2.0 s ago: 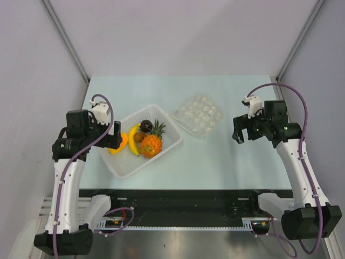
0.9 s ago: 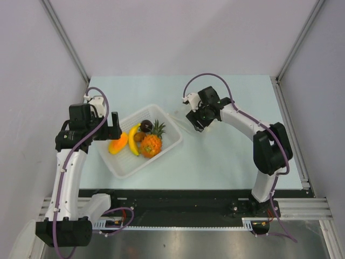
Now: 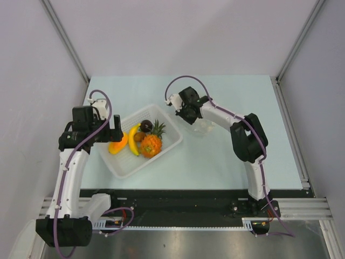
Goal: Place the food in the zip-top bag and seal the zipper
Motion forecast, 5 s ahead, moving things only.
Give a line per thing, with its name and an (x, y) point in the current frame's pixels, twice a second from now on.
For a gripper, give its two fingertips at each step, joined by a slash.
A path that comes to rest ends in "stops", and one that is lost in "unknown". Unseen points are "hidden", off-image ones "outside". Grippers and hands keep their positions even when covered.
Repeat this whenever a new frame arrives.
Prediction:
clear dotted zip-top bag: (198, 114) (212, 117) (216, 137) (212, 140) (209, 134) (207, 137) (197, 130) (196, 132) (198, 133) stops
left gripper: (118, 141)/(117, 115) (129, 140)/(132, 116) (153, 129)/(161, 110) (161, 134)/(170, 115) (166, 115)/(166, 93) (187, 125)/(188, 102) (177, 129)/(179, 119) (181, 134)/(183, 131) (182, 136)/(185, 134) (169, 133)/(177, 111) (161, 130)/(167, 111)
right gripper: (182, 119)/(177, 113) (214, 116)/(210, 111) (212, 133)/(209, 131) (204, 137)/(203, 135) (201, 130)/(200, 128) (198, 126)/(197, 125) (211, 123)/(210, 121) (212, 129)/(211, 127) stops

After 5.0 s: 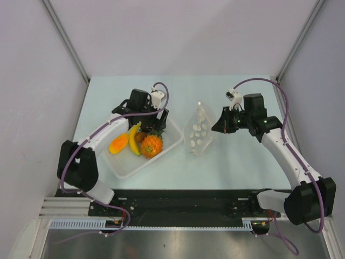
clear dotted zip-top bag: (199, 131) (200, 132) (200, 133) (202, 136) (203, 137) (206, 139) (208, 142) (208, 143) (211, 148) (227, 159) (232, 161)
orange toy pineapple: (153, 142) (153, 142) (152, 130) (187, 123) (196, 127) (197, 125) (195, 129) (194, 132) (202, 136) (215, 144) (217, 145)
brown kiwi: (140, 137) (140, 137) (140, 140) (146, 144) hidden hidden (154, 144) (154, 144) hidden hidden (154, 144)
left gripper: (161, 129)/(167, 111) (157, 134)/(163, 128) (157, 120)/(161, 115) (192, 112)/(196, 107) (202, 119)/(205, 115) (201, 117)/(205, 113) (198, 122)/(203, 119) (198, 125)/(203, 122) (204, 132)/(210, 129) (207, 135)/(214, 127) (204, 143)/(209, 136)
right gripper: (213, 131)/(212, 128) (212, 131)/(210, 129) (213, 132)/(212, 131) (214, 135)/(213, 133) (214, 133)/(214, 131) (212, 129)/(211, 127) (209, 127)/(208, 126) (209, 128)/(208, 127) (219, 132)/(219, 131) (227, 140)/(227, 138) (231, 144)/(231, 142)

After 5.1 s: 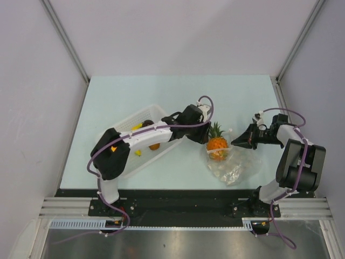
clear dotted zip-top bag: (232, 161) (233, 162) (229, 162) (219, 155) (227, 131) (222, 151) (224, 148) (221, 146) (206, 139) (205, 139) (206, 135)
orange toy pineapple: (217, 145) (217, 146) (217, 145) (217, 140) (228, 134) (219, 157) (220, 153) (216, 152) (198, 148) (204, 148) (204, 144)
left gripper: (204, 144)/(208, 138) (206, 151)/(208, 147) (203, 149)/(205, 146) (197, 140)/(200, 137) (188, 133)/(195, 122) (187, 146)/(196, 130) (191, 148)/(194, 129) (191, 146)/(193, 142) (191, 137)/(194, 134) (187, 146)/(191, 143) (183, 134)/(187, 131)
right gripper: (232, 144)/(231, 142) (231, 145)/(230, 144) (225, 143)/(225, 142) (227, 139)/(226, 138) (232, 121)/(231, 119) (227, 134)/(227, 133) (225, 135)/(224, 134) (225, 137)/(224, 135) (227, 141)/(226, 139) (225, 141)/(224, 140) (227, 135)/(226, 133)

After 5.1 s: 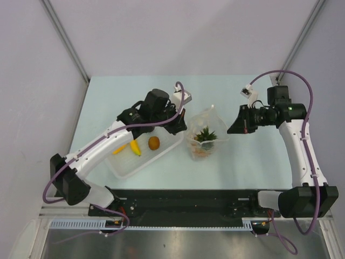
clear dotted zip-top bag: (206, 134) (206, 139) (204, 141) (207, 144) (213, 146) (218, 146) (220, 142) stops
orange toy pineapple: (203, 143) (203, 146) (203, 149) (206, 149) (213, 149) (217, 149) (219, 148) stops
left gripper: (183, 131)/(187, 128) (185, 139)/(189, 136) (186, 142)/(190, 140) (177, 139)/(181, 132) (160, 131)/(167, 117) (147, 128)/(156, 113) (140, 131)/(150, 125) (136, 131)/(145, 128) (132, 130)/(142, 124) (137, 133)/(144, 128) (136, 133)/(143, 134)
right gripper: (228, 133)/(227, 132) (227, 138)/(226, 136) (219, 124)/(217, 122) (215, 127)/(213, 125) (219, 131)/(217, 129) (224, 132)/(222, 130) (228, 130)/(227, 128) stops

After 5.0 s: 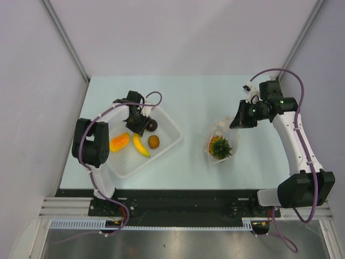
clear dotted zip-top bag: (222, 141) (222, 140) (222, 139) (223, 136) (225, 131) (226, 127) (228, 124) (234, 122) (232, 125) (230, 125) (225, 126)
orange toy pineapple: (219, 147) (219, 147) (219, 146) (222, 142) (224, 139) (224, 136) (224, 133) (232, 128) (231, 129) (230, 130) (224, 133)
yellow banana: (139, 143) (155, 117) (179, 100) (232, 118) (235, 120) (231, 119) (227, 115) (230, 114) (227, 123) (224, 131) (215, 131)
left gripper: (135, 134)/(143, 135) (155, 109)/(156, 104) (181, 94)/(178, 85) (230, 123)/(233, 114) (234, 126)/(237, 117) (227, 121)/(227, 107) (203, 112)/(195, 86) (164, 123)/(156, 94) (188, 138)/(193, 117) (215, 144)/(220, 128) (206, 134)/(209, 131)
right gripper: (231, 128)/(230, 127) (230, 128)/(228, 127) (230, 126)/(229, 125) (235, 119)/(234, 117) (235, 117)/(234, 115) (235, 115)/(234, 113) (237, 112)/(236, 111) (240, 109)/(239, 107) (236, 112)/(235, 110) (234, 113)/(233, 111) (231, 117)/(230, 115)

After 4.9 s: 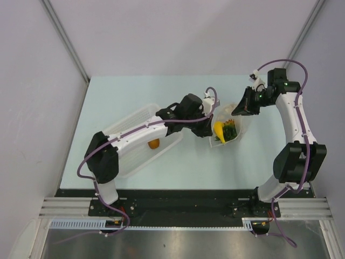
clear dotted zip-top bag: (228, 125) (211, 132) (209, 136) (209, 136) (209, 136) (209, 136) (209, 136) (210, 134) (211, 133) (212, 132) (214, 131)
orange toy pineapple: (228, 131) (205, 142) (204, 146) (204, 146) (204, 146) (204, 146) (203, 146) (203, 144) (206, 142) (207, 139) (209, 138)
yellow banana: (219, 132) (200, 128) (199, 136) (199, 139) hidden hidden hidden hidden (209, 128) stops
left gripper: (209, 136)/(212, 133) (189, 126)/(193, 120) (184, 130)/(193, 105) (190, 144)/(200, 112) (193, 150)/(208, 127) (201, 144)/(208, 136) (199, 138)/(209, 127) (209, 134)/(216, 124) (198, 127)/(191, 100) (165, 116)/(148, 82) (133, 144)/(144, 128)
right gripper: (232, 115)/(231, 113) (224, 125)/(223, 124) (219, 127)/(218, 126) (218, 127)/(217, 126) (218, 127)/(217, 126) (217, 127)/(216, 126) (217, 127)/(216, 126) (218, 124)/(217, 122) (219, 123)/(218, 122) (221, 121)/(220, 119) (222, 120)/(221, 119)

